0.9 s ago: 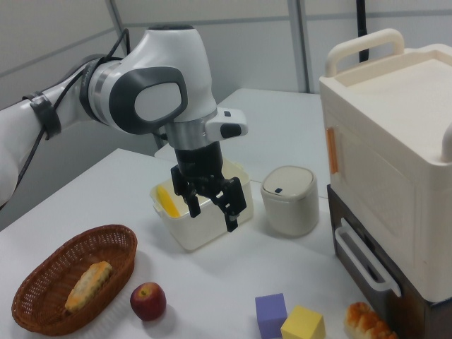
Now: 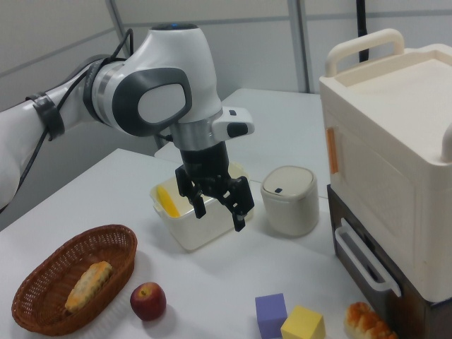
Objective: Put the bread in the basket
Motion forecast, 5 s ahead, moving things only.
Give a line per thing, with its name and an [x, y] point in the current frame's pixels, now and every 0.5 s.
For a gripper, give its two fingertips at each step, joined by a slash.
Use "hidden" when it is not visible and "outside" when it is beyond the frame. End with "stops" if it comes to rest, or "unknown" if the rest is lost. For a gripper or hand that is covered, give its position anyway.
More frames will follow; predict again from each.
golden ridged bread roll: [370, 328] [370, 328] [370, 328] [370, 328] [370, 328] [370, 328] [371, 326] [359, 318] [335, 305] [257, 273] [180, 241]
gripper: [240, 228]/[204, 217] [247, 216]/[211, 205] [257, 233]/[221, 218] [306, 286]/[270, 266] [343, 307]/[310, 283] [362, 316]/[331, 291] [364, 321]/[346, 308] [359, 311]/[358, 310] [322, 288]/[321, 287] [243, 238]/[242, 238] [167, 221]/[166, 221]

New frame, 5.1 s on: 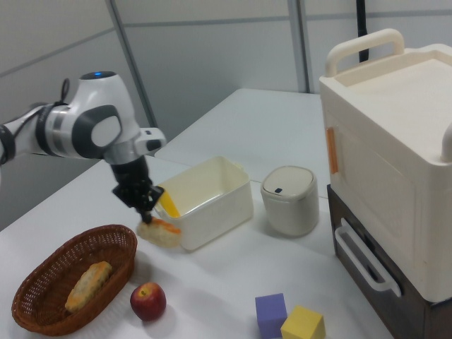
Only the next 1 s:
golden ridged bread roll: [159, 232] [140, 243] [120, 254]
gripper: [149, 221]/[148, 221] [94, 218]/[87, 218] [111, 212]/[80, 210]

